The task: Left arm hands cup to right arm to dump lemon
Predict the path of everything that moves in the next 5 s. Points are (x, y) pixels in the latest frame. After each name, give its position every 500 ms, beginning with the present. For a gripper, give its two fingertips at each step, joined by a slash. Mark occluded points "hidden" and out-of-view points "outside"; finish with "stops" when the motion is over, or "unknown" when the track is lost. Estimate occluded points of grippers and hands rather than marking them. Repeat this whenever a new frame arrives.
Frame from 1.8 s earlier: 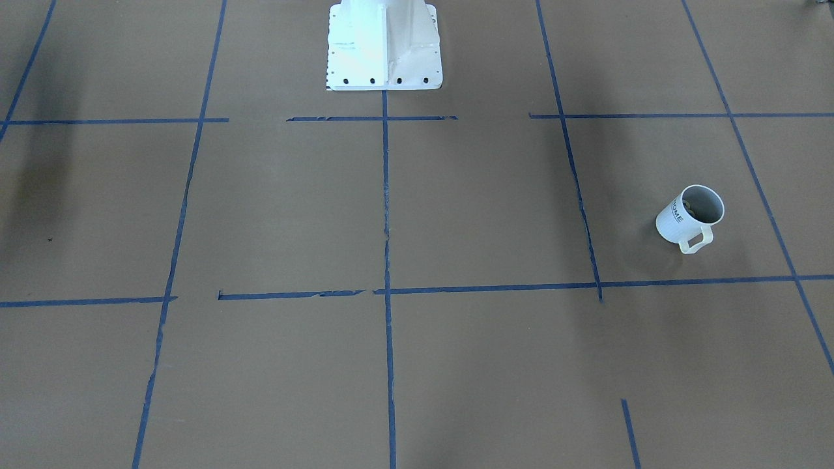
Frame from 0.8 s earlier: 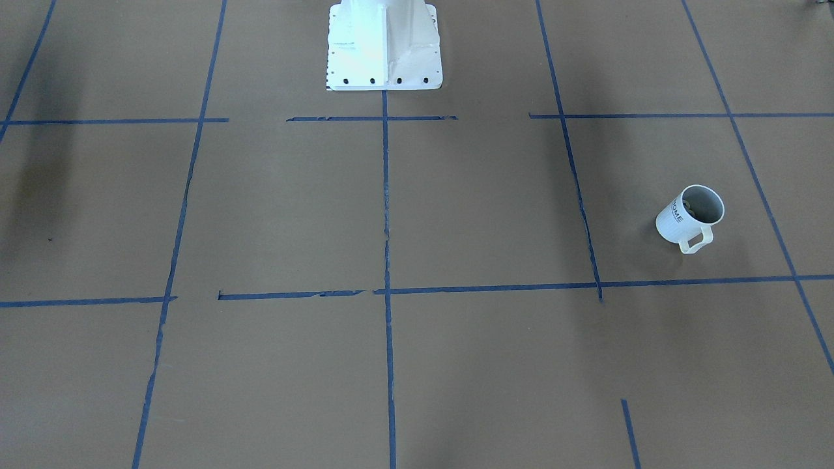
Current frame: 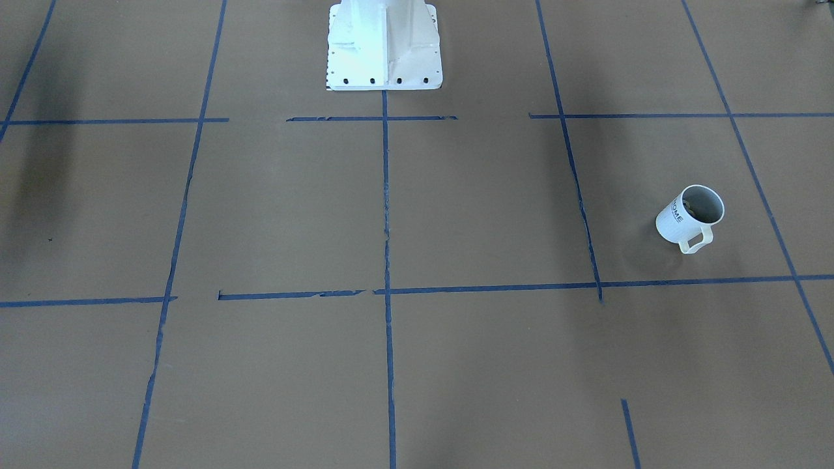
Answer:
white mug: (689, 218) (689, 218) (689, 218) (689, 218) (689, 218) (689, 218) (677, 220) (614, 232) (552, 243) (489, 244) (426, 244)
lemon slice: (683, 215) (683, 215) (683, 215) (683, 215) (683, 215) (683, 215) (671, 217) (611, 226) (551, 236) (489, 237) (427, 239)
robot's left gripper: outside outside outside/(790, 164) (765, 180)/(724, 184) (735, 199)/(695, 203) (724, 207)/(692, 209) (700, 214)/(697, 214) (666, 229)/(664, 229) (575, 234)/(573, 235) (472, 225)/(470, 226) (423, 231)/(421, 232)
robot's right gripper: outside outside outside outside outside outside outside (35, 158)/outside (121, 170)/(70, 198) (213, 173)/(160, 205) (320, 155)/(272, 184)

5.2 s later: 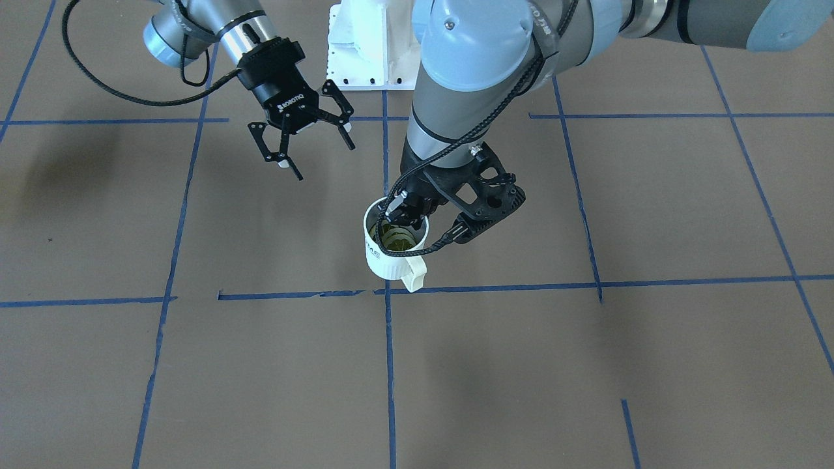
white mug: (395, 244) (384, 219) (380, 204) (377, 190) (373, 177) (365, 167) (362, 162) (346, 164) (329, 167) (314, 169) hidden
lemon slice: (396, 240) (385, 218) (381, 203) (377, 189) (373, 174) (366, 164) (364, 158) (347, 160) (328, 163) (313, 165) hidden
robot's left gripper: (416, 223)/(414, 225) (405, 202)/(403, 203) (386, 181)/(384, 182) (383, 166)/(381, 167) (392, 159)/(389, 161) (384, 150)/(382, 151) (381, 144)/(378, 145) (385, 139)/(372, 145) (414, 108)/(362, 127) (440, 120)/(391, 140) (456, 134)/(410, 154)
robot's right gripper: (352, 152)/(304, 180) (376, 156)/(325, 177) (383, 162)/(331, 181) (387, 168)/(335, 186) (388, 167)/(337, 184) (389, 162)/(339, 179) (387, 165)/(337, 181) (384, 168)/(340, 182) (367, 177)/(323, 189) (228, 174)/(181, 186) (47, 150)/(3, 166)

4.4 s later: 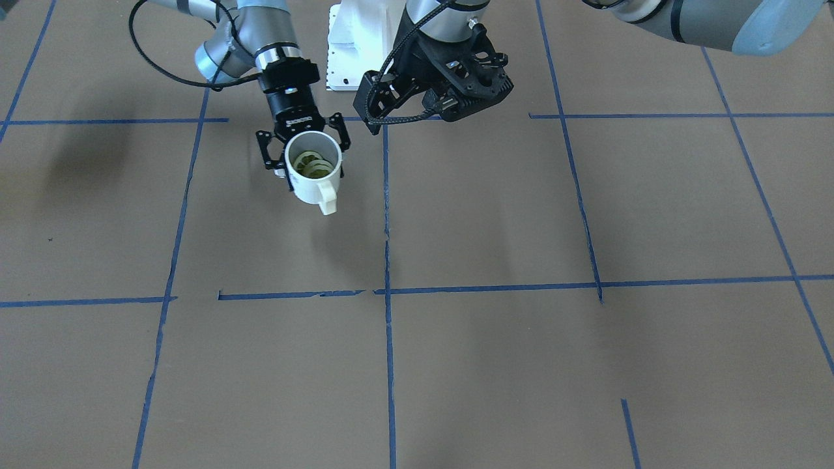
robot's left gripper: (436, 117)/(387, 138) (454, 131)/(407, 152) (462, 138)/(417, 159) (462, 137)/(416, 157) (461, 136)/(415, 156) (458, 135)/(412, 155) (456, 133)/(410, 153) (457, 135)/(411, 155) (456, 139)/(411, 158) (455, 138)/(409, 157) (454, 134)/(408, 152)
robot's right gripper: (258, 177)/(211, 189) (75, 153)/(29, 168) outside outside outside outside outside outside outside outside outside

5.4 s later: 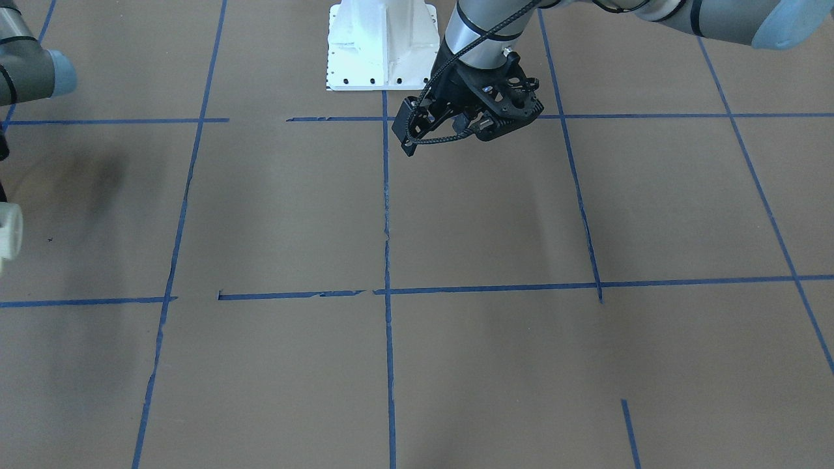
white mug: (1, 234) (117, 219) (232, 204) (347, 188) (360, 183) (368, 178) (369, 169) (371, 160) (399, 156) (498, 163) (597, 170)
robot's left gripper: (453, 133)/(407, 151) (444, 132)/(396, 149) (421, 133)/(368, 149) (410, 142)/(359, 162) (410, 146)/(362, 165) (403, 152)/(370, 166) (391, 158)/(382, 162) (389, 145)/(386, 146) (412, 131)/(410, 132) (508, 131)/(506, 131) (623, 155)/(621, 156)
robot's right gripper: outside/(4, 248) (192, 243)/(158, 259) (326, 215)/(283, 227) (378, 198)/(333, 205) (388, 192)/(342, 198) (391, 188)/(345, 195) (391, 186)/(345, 193) (386, 187)/(338, 193) (381, 189)/(335, 197) (355, 201)/(304, 215) (252, 243)/(195, 257)

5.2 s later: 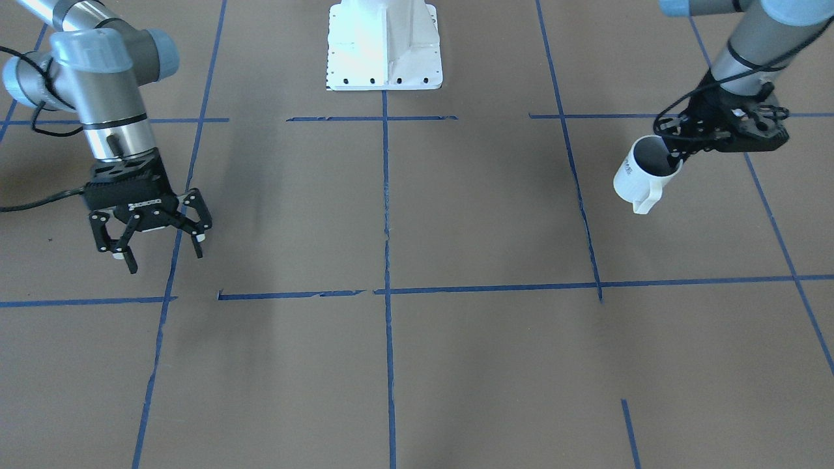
white mug: (646, 173) (684, 186) (688, 191) (689, 196) stops
robot's left gripper: (673, 165)/(671, 165) (711, 181)/(709, 181) (716, 179)/(714, 179) (713, 187)/(711, 187) (717, 191)/(700, 192) (766, 181)/(723, 183) (824, 161)/(776, 158) outside/(812, 139) outside outside outside
robot's right gripper: (198, 257)/(138, 272) (113, 241)/(54, 253) (77, 225)/(18, 237) (75, 224)/(16, 236) (71, 222)/(13, 234) (13, 217)/outside outside outside outside stops

